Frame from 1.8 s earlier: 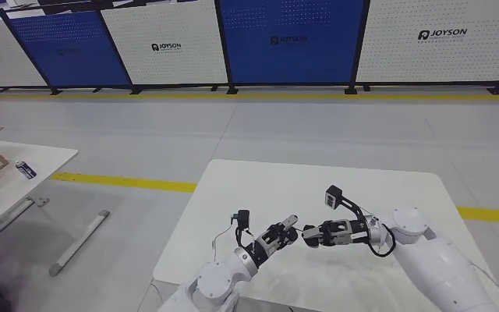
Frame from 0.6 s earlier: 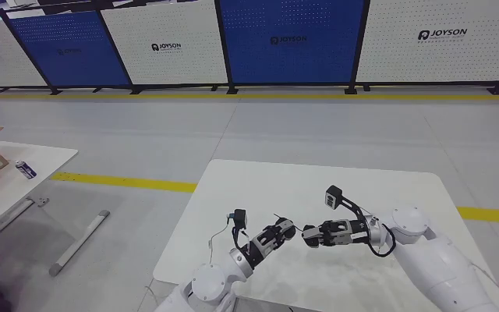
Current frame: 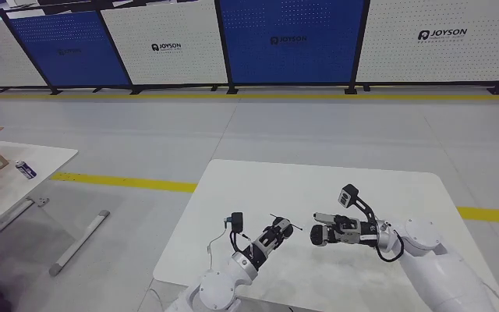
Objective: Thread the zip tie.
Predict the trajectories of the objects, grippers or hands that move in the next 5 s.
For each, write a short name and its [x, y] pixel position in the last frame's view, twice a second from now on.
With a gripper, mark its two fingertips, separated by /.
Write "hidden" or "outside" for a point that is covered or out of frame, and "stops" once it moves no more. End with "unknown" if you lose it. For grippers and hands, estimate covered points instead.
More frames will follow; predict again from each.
robot's right gripper: [315, 216]/[309, 236] [316, 211]/[311, 237] [314, 217]/[314, 240] [314, 217]/[314, 240] [314, 217]/[314, 240] [324, 214]/[329, 236] [327, 213]/[336, 236] [341, 209]/[366, 231] [342, 208]/[369, 228] [361, 198]/[390, 220] [360, 211]/[399, 225]

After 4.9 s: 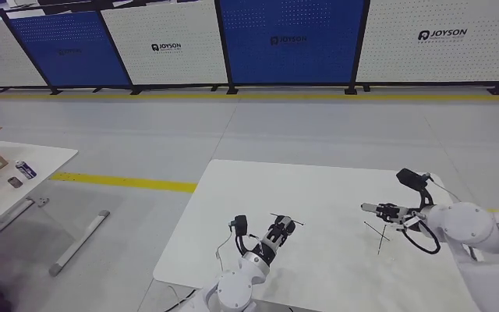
robot's right gripper: [361, 206]/[398, 223] [361, 216]/[401, 229] [362, 223]/[407, 234] [362, 227]/[405, 237] [366, 232]/[402, 239] [377, 237]/[389, 240] [375, 234]/[391, 239] [371, 234]/[388, 238] [373, 236]/[386, 239] [378, 239]/[381, 239] [379, 237]/[380, 237]

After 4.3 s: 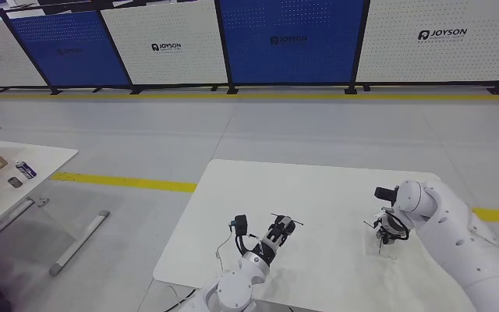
black zip tie: [382, 239] [386, 238] [390, 236] [392, 231] [392, 222] [392, 218] [387, 210] [384, 205] [384, 205] [380, 206] [373, 208]
robot's right gripper: [375, 237]/[383, 239] [378, 238]/[379, 238] [386, 235]/[386, 235] [389, 235]/[390, 235] [389, 216]/[389, 216] [392, 216]/[392, 217] [388, 199]/[388, 199] [382, 201]/[382, 202] [382, 201]/[382, 202] [374, 202]/[374, 202] [374, 202]/[374, 202]

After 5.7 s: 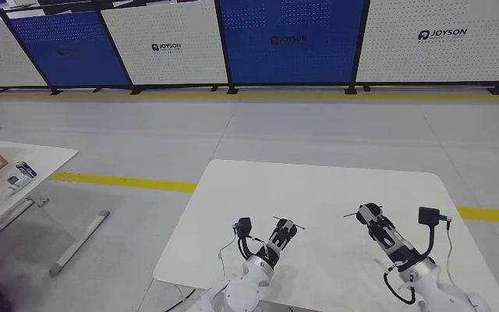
black zip tie: [363, 211] [364, 216] [365, 220] [366, 221] [366, 221] [365, 223] [364, 226] [364, 229] [362, 231] stops
robot's right gripper: [359, 206]/[360, 206] [359, 206]/[360, 206] [366, 212]/[366, 212] [363, 215]/[363, 215] [363, 215]/[363, 215] [363, 215]/[363, 215] [365, 215]/[365, 215] [362, 224]/[362, 224] [366, 223]/[366, 223] [359, 227]/[359, 227] [361, 225]/[361, 225]

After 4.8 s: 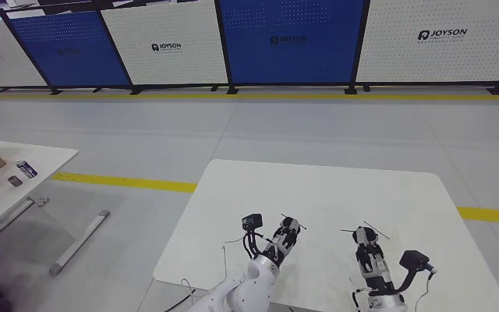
black zip tie: [359, 232] [358, 229] [359, 229] [359, 229] [358, 229] [354, 229] [349, 229] [345, 228] [343, 228] [338, 228] [332, 229]
robot's right gripper: [359, 227]/[359, 227] [358, 224]/[359, 224] [360, 223]/[360, 223] [360, 224]/[361, 224] [362, 224]/[362, 225] [351, 225]/[351, 225] [354, 224]/[354, 224] [346, 224]/[346, 224] [341, 223]/[341, 223] [331, 225]/[331, 225] [329, 225]/[329, 226]

